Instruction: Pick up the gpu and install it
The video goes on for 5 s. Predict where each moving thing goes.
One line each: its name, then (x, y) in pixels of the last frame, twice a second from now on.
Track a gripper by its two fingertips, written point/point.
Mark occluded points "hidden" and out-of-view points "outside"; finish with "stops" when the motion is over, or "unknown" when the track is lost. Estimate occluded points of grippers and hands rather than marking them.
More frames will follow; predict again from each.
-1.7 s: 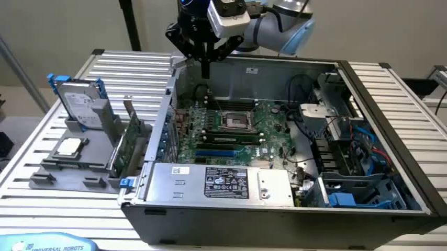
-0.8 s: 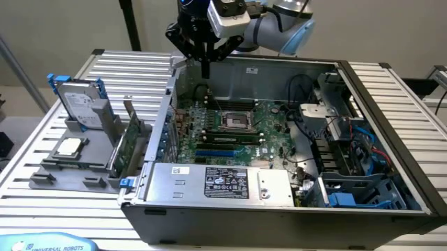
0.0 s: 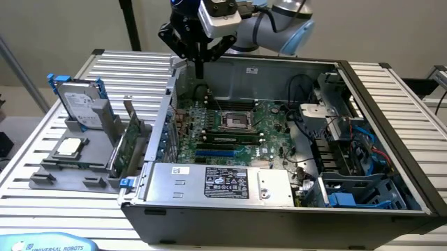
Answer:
gripper: (202, 77)/(201, 77) (189, 78)/(189, 78) (177, 79)/(177, 79) (164, 81)/(164, 81) (151, 83)/(151, 83) (138, 85)/(138, 85) (126, 88)/(126, 88) (114, 91)/(114, 91) (108, 94)/(108, 94) stops

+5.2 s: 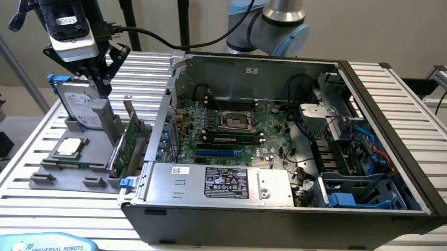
gripper: (108, 94)/(107, 94) (110, 95)/(105, 94) (115, 95)/(100, 94) (116, 98)/(95, 96) (114, 102)/(94, 101) (115, 107)/(95, 106) (116, 112)/(96, 110) (117, 116)/(98, 114) (118, 120)/(99, 118) (120, 123)/(102, 121) (123, 126)/(104, 124)

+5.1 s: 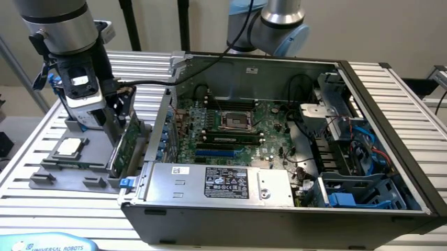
gripper: (123, 127)/(105, 125) (125, 130)/(107, 128) (126, 133)/(108, 131) (127, 136)/(110, 134) (129, 138)/(111, 137) (130, 141)/(112, 139) (131, 144)/(113, 142) stops

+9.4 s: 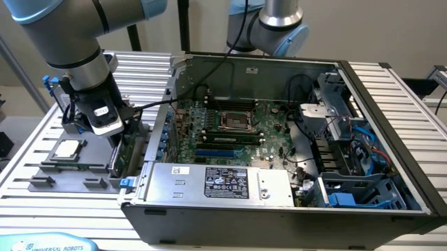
green graphics card: (124, 146) (122, 142) (120, 137) (118, 133) (116, 128) (114, 122) (111, 115) (112, 107) (118, 99) (126, 90) (136, 82)
gripper: (128, 144)/(120, 144) (127, 144)/(120, 144) (126, 139)/(118, 139) (123, 132)/(115, 133) (120, 125)/(112, 125) (118, 117)/(109, 117) (115, 109)/(106, 109) (115, 99)/(106, 100) (123, 90)/(113, 90) (132, 80)/(122, 80) (142, 71)/(131, 71)

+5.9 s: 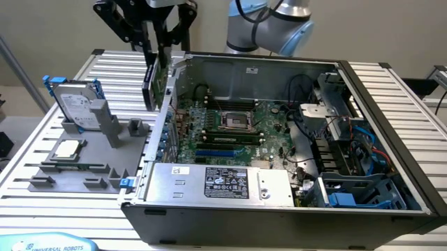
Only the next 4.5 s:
green graphics card: (156, 77) (169, 79) (183, 81) (198, 84) (214, 88) (228, 91) (241, 93) (252, 97) (260, 100) (260, 101)
gripper: (164, 66)/(153, 65) (177, 67)/(167, 67) (191, 70)/(180, 69) (205, 74)/(195, 74) (219, 78)/(209, 78) (232, 81)/(222, 81) (244, 84)/(234, 84) (256, 88)/(246, 88) (262, 92)/(253, 92) (262, 92)/(253, 92)

